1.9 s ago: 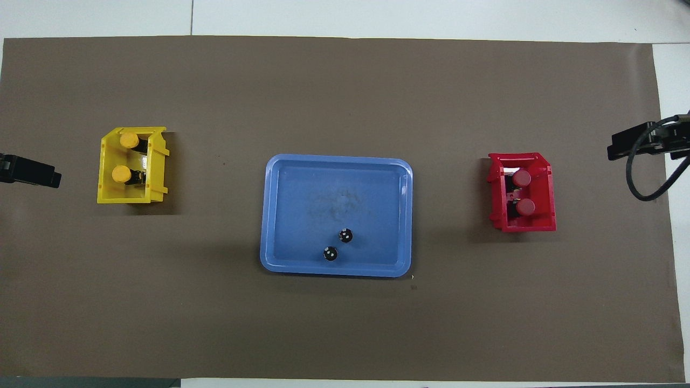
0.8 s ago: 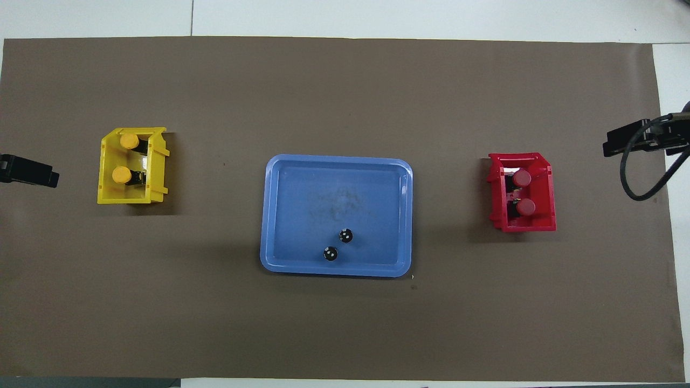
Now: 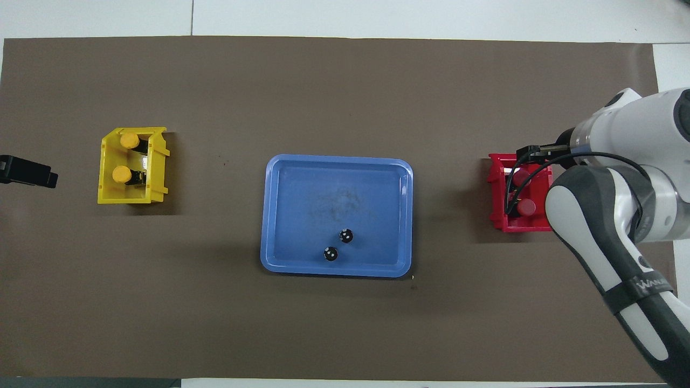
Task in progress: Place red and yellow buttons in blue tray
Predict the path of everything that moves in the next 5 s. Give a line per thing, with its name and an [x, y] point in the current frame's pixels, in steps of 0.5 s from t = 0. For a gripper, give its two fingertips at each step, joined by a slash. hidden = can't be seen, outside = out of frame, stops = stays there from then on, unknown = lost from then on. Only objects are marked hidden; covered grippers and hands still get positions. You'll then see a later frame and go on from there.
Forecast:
red push button: [520, 179] [520, 179] [520, 179] [520, 179] [520, 179] [523, 176] [497, 151] hidden hidden [349, 192] [349, 192]
yellow push button: [133, 142] [133, 142] [133, 142] [133, 142] [133, 142] [133, 142] [133, 142] [133, 142] [119, 137] [221, 159] [300, 190]
robot's left gripper: [47, 178]/outside [43, 179]/outside [43, 179]/outside [62, 164]/[6, 160] [130, 135]/[96, 134] [137, 132]/[108, 131] [140, 132]/[112, 131] [140, 134]/[114, 133] [122, 130]/[104, 129] [225, 139]/[205, 143] [318, 187]/[301, 191]
robot's right gripper: [552, 158]/[518, 159] [539, 171]/[512, 171] [536, 174]/[511, 174] [533, 176]/[509, 177] [529, 177]/[511, 177] [538, 173]/[520, 174] [528, 143]/[507, 144] [396, 166]/[377, 165] [361, 186]/[344, 185] [371, 181]/[336, 177] [507, 146]/[466, 146]

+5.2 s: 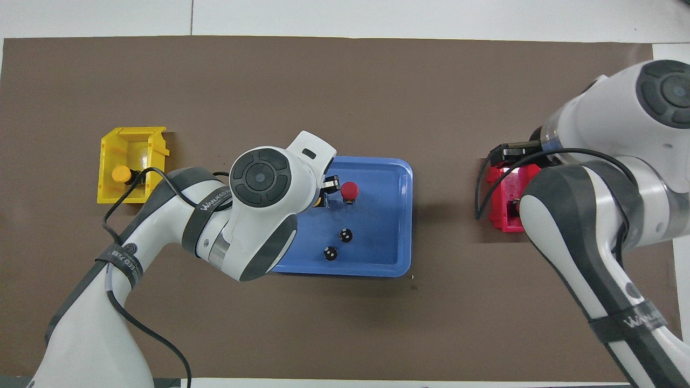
red push button: [523, 208] [523, 208] [523, 208] [523, 208] [523, 208] [515, 199] [455, 168] hidden hidden [386, 195] [386, 195]
yellow push button: [127, 175] [127, 175] [127, 175] [127, 175] [127, 175] [127, 175] [127, 175] [126, 174] [118, 171] [219, 173] [284, 197]
robot's left gripper: [318, 189]/[301, 193] [313, 189]/[295, 194] [306, 183]/[269, 192] [150, 144]/[105, 146] [138, 157]/[97, 154] [131, 164]/[96, 161] [136, 169]/[103, 168] [139, 172]/[109, 171] [117, 165]/[98, 164] [232, 164]/[212, 166] [292, 191]/[275, 193]
robot's right gripper: [537, 161]/[497, 163] [549, 200]/[516, 202] [544, 205]/[514, 207] [541, 203]/[516, 205] [534, 204]/[512, 207] [540, 195]/[522, 197] [454, 165]/[434, 164] [400, 182]/[382, 181] [399, 193]/[376, 192] [488, 150]/[441, 142] [635, 153]/[574, 145]

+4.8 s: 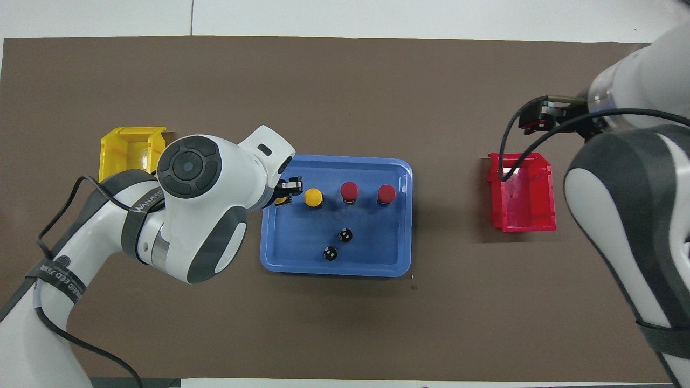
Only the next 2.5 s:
yellow push button: [281, 197] [288, 197] [290, 212] [291, 221] stops
robot's left gripper: [286, 189]/[268, 191] [289, 186]/[272, 189] [294, 186]/[260, 192] [242, 180]/[196, 184] [220, 177]/[175, 179] unknown
robot's right gripper: [587, 139]/[531, 131] [686, 174]/[621, 169] stops

